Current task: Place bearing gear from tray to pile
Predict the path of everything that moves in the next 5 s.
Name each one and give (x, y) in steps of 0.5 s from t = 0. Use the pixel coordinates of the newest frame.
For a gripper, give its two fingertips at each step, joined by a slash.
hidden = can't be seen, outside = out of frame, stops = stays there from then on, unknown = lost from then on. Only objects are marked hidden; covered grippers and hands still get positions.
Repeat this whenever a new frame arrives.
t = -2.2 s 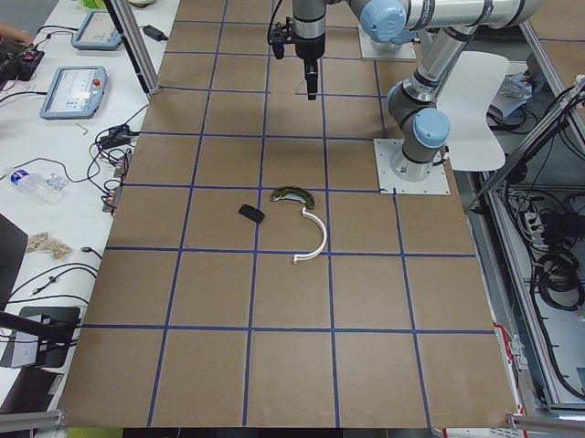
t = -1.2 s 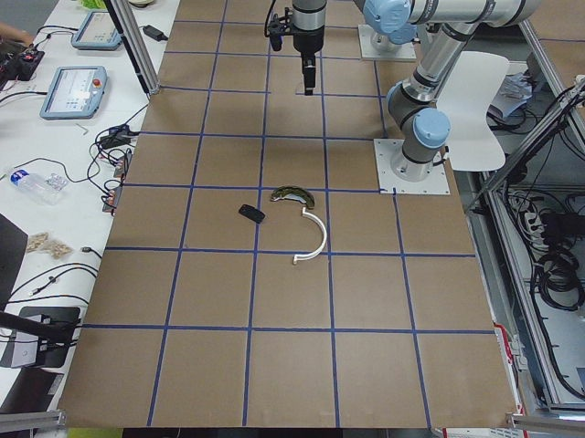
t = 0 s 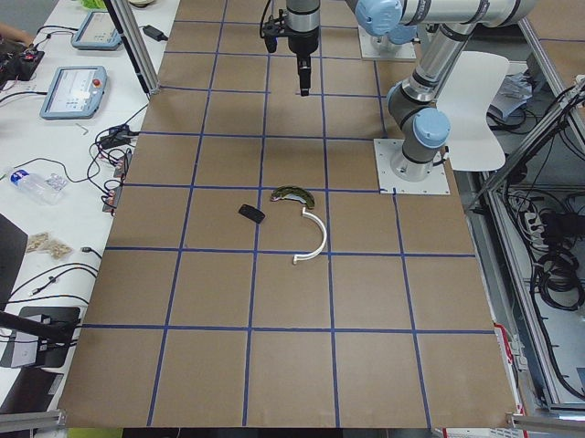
robot's left gripper: (305, 96)/(303, 75) (301, 101)/(300, 80) (301, 102)/(299, 81) (297, 96)/(297, 76) (302, 77)/(304, 58) (302, 90)/(304, 73) (302, 79)/(303, 61) (298, 81)/(299, 62) (298, 82)/(299, 64) stops

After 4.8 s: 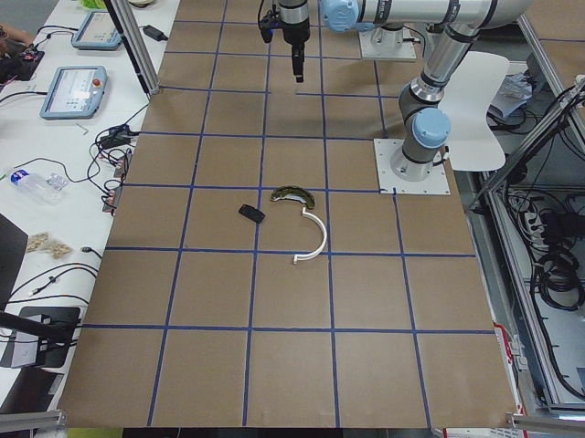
small black bearing gear: hidden hidden hidden hidden hidden (273, 80) (273, 84) (272, 90) stops
robot's left gripper: (300, 83)/(301, 65) (300, 86)/(301, 68) (300, 87)/(301, 69) (301, 88)/(301, 70) (299, 89)/(299, 71) (299, 89)/(299, 71) (297, 89)/(296, 71) (296, 91)/(296, 73) (292, 95)/(291, 78) (278, 88)/(278, 72) (270, 87)/(272, 72)
robot's right gripper: outside outside outside (275, 8)/(273, 5) (275, 41)/(275, 39) (274, 80)/(274, 77) (271, 91)/(272, 85) (261, 57)/(262, 46) (265, 15)/(264, 3) outside outside

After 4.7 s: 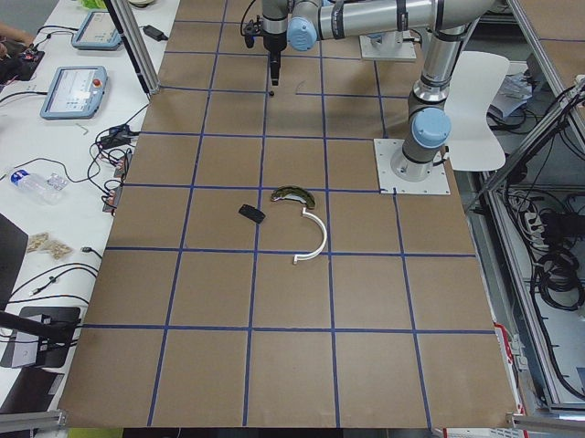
small black bearing gear: (271, 93) (271, 93) (271, 93) (271, 93) (271, 93) (265, 94) (255, 94) (245, 100) (247, 139) (256, 178) hidden
small black bearing gear: hidden hidden hidden hidden hidden hidden hidden hidden hidden (271, 71) (270, 91)
robot's left gripper: (274, 86)/(274, 70) (270, 89)/(273, 74) (269, 96)/(272, 81) (269, 101)/(272, 87) (270, 98)/(272, 90) (271, 93)/(272, 90) (258, 90)/(260, 86) (244, 108)/(246, 104) (246, 148)/(248, 142) (257, 183)/(259, 177) (270, 202)/(271, 196)
robot's right gripper: outside outside outside outside outside outside outside outside (281, 15)/(281, 12) (274, 57)/(275, 54) (270, 96)/(271, 93)

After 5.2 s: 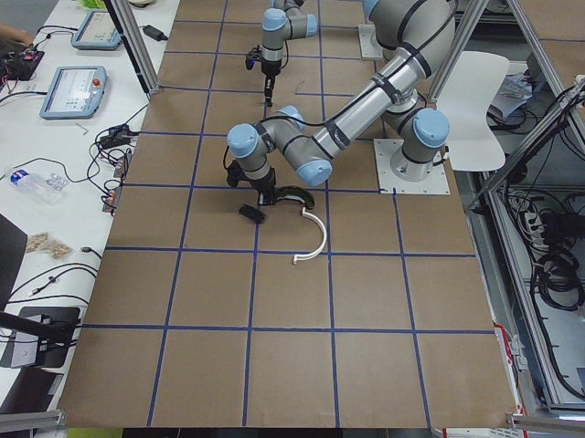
robot's left gripper: (273, 204)/(274, 198) (277, 206)/(278, 200) (273, 211)/(277, 192) (256, 193)/(263, 172) (249, 135)/(252, 117) (260, 103)/(260, 87) (265, 98)/(266, 82) (267, 105)/(268, 90) (269, 110)/(269, 96) (268, 111)/(269, 100) (268, 105)/(268, 100)
robot's right gripper: (269, 102)/(270, 98) (263, 78)/(267, 66) (278, 17)/(279, 4) outside outside outside outside outside outside outside outside

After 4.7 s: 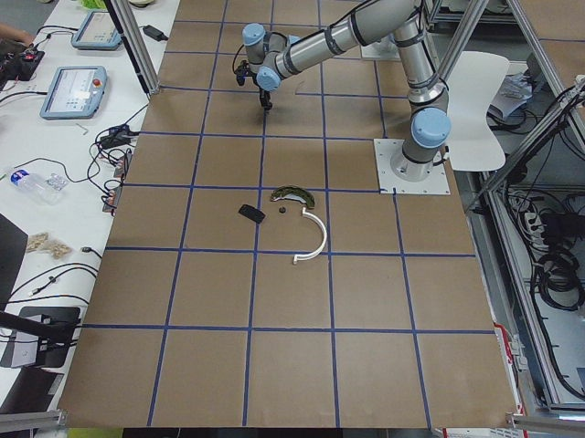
robot's left gripper: (267, 110)/(268, 100) (269, 105)/(269, 100) (270, 108)/(270, 102) (271, 108)/(271, 102) (275, 110)/(275, 104) (273, 106)/(273, 106) (265, 99)/(265, 99) (256, 98)/(256, 94) (258, 107)/(258, 91) (259, 114)/(260, 100) (260, 114)/(261, 102)

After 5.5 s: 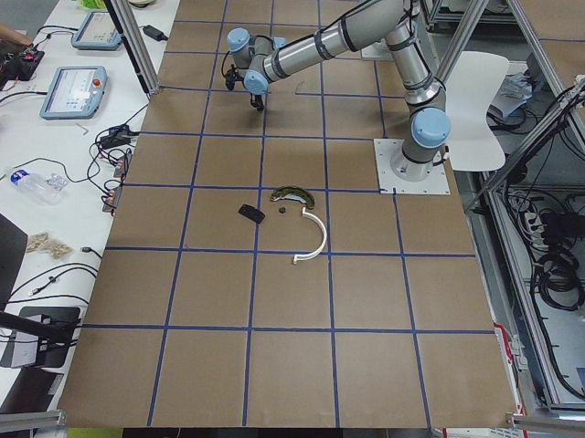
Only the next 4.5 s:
small black bearing gear: (261, 106) (251, 127) (241, 149) (244, 170) (260, 192) (276, 214) (286, 225) stops
robot's left gripper: (261, 111)/(261, 107) (254, 109)/(255, 105) (239, 134)/(240, 129) (245, 186)/(246, 180) (268, 220)/(268, 214) (283, 226)/(283, 220) (288, 224)/(287, 216) (278, 223)/(277, 199) (247, 166)/(246, 144) (248, 110)/(247, 91)

